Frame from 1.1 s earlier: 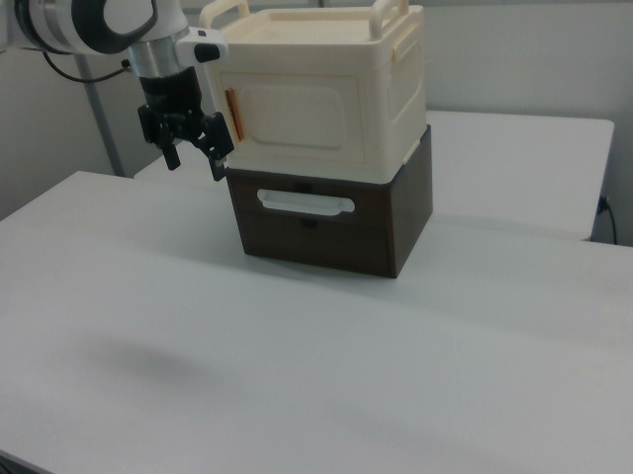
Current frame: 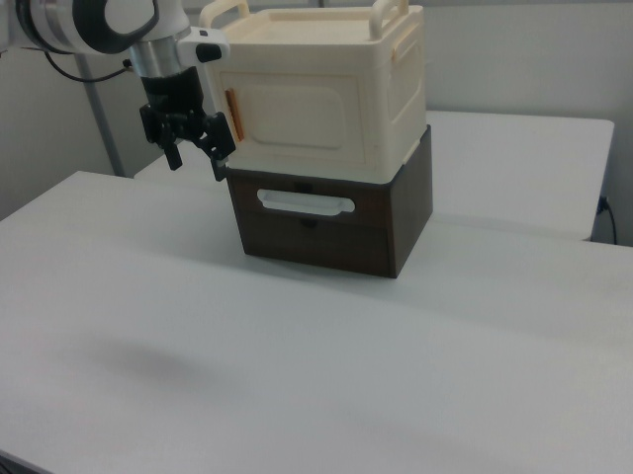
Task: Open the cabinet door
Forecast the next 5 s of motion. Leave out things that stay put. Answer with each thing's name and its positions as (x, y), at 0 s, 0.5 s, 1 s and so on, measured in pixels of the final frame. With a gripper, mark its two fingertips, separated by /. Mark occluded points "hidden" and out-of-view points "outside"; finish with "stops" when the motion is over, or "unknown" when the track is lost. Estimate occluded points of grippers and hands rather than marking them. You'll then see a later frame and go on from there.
gripper: (222, 179)/(180, 169) (241, 173)/(197, 165) (252, 153)/(207, 147) (251, 114)/(220, 106) (235, 93)/(213, 90) (235, 101)/(214, 100) (236, 98)/(215, 98) (237, 100)/(216, 99) (237, 100)/(223, 100) (235, 100)/(229, 100) (235, 100)/(229, 100)

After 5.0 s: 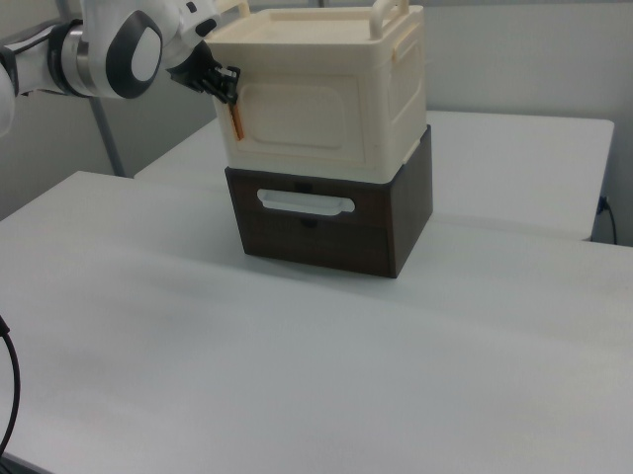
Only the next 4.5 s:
cream cabinet door with orange handle: (295, 118) (291, 122) (291, 130) (295, 141) (301, 150) (312, 153) (321, 156) stops
gripper: (235, 100)/(229, 100) (224, 110)/(218, 109) (219, 131)/(209, 130) (255, 156)/(209, 152) (313, 177)/(261, 168) (329, 160)/(272, 152) (254, 151)/(198, 142) (211, 160)/(162, 150) (214, 179)/(168, 172) (216, 179)/(169, 172)

